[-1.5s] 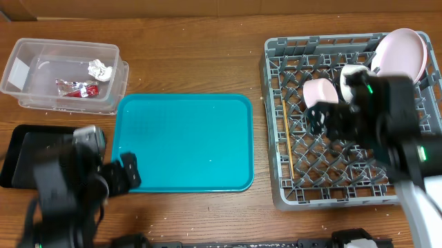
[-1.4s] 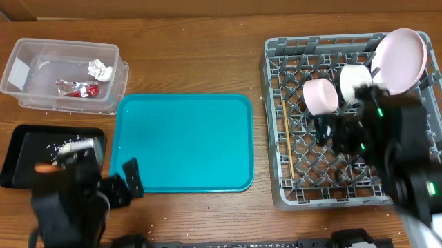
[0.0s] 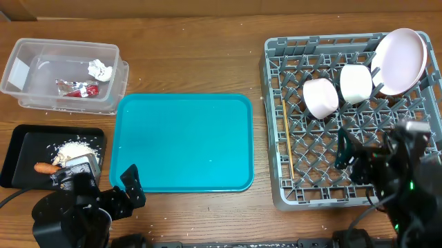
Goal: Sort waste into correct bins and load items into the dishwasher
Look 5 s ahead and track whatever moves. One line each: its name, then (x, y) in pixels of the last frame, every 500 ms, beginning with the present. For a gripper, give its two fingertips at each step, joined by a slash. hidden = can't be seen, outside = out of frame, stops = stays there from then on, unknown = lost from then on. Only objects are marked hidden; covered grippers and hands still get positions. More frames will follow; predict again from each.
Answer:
robot's left gripper: (93, 178)/(135, 166) (94, 179)/(135, 167) (94, 179)/(135, 167) (94, 179)/(135, 167) (94, 179)/(135, 167) (98, 174)/(139, 165) (116, 153)/(152, 149) (116, 148)/(152, 144) stops
robot's right gripper: (338, 131)/(382, 134) (335, 137)/(376, 136) (322, 138)/(358, 137) (317, 141)/(353, 139) stops

